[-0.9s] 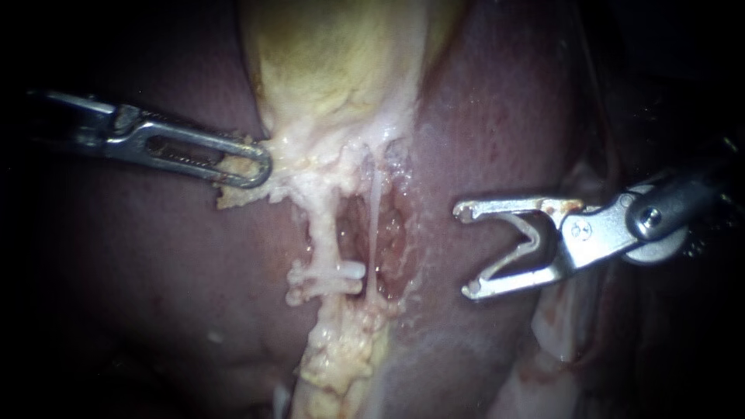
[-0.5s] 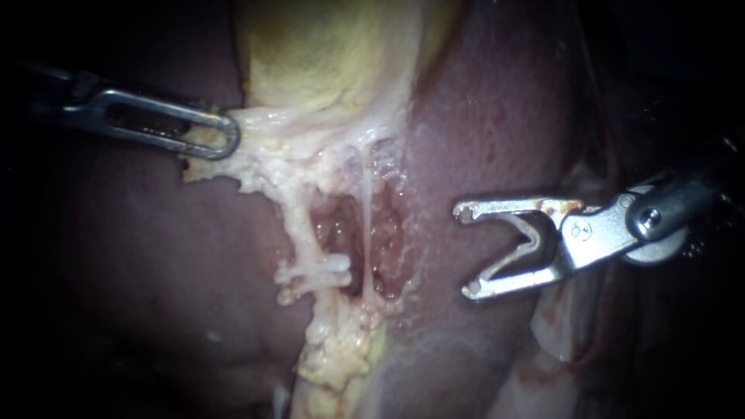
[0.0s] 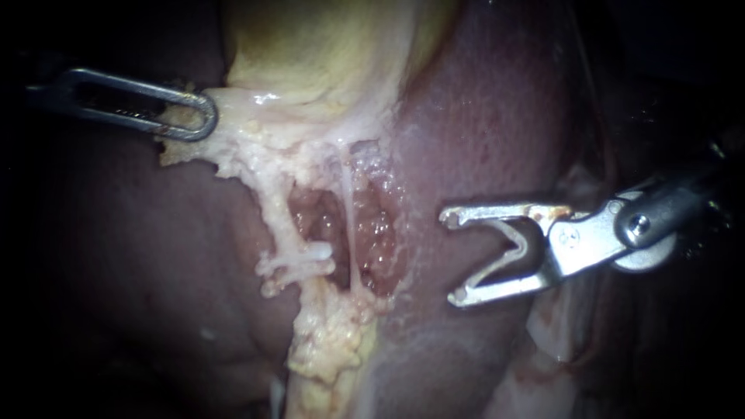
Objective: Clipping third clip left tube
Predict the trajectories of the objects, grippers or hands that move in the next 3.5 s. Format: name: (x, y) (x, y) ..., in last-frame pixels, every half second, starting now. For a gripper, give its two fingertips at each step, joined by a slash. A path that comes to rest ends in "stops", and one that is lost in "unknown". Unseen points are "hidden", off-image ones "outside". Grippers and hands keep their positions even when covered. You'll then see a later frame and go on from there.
white surgical clip: (492, 251) (418, 230) (384, 229) (360, 226) (328, 233) (287, 236) (284, 225) (281, 214)
right gripper: (441, 216)/(449, 299) (371, 192)/(365, 269) (338, 197)/(333, 266) (318, 196)/(312, 260) (285, 205)/(282, 270) (244, 212)/(242, 274) (242, 209)/(239, 252) (240, 206)/(237, 231)

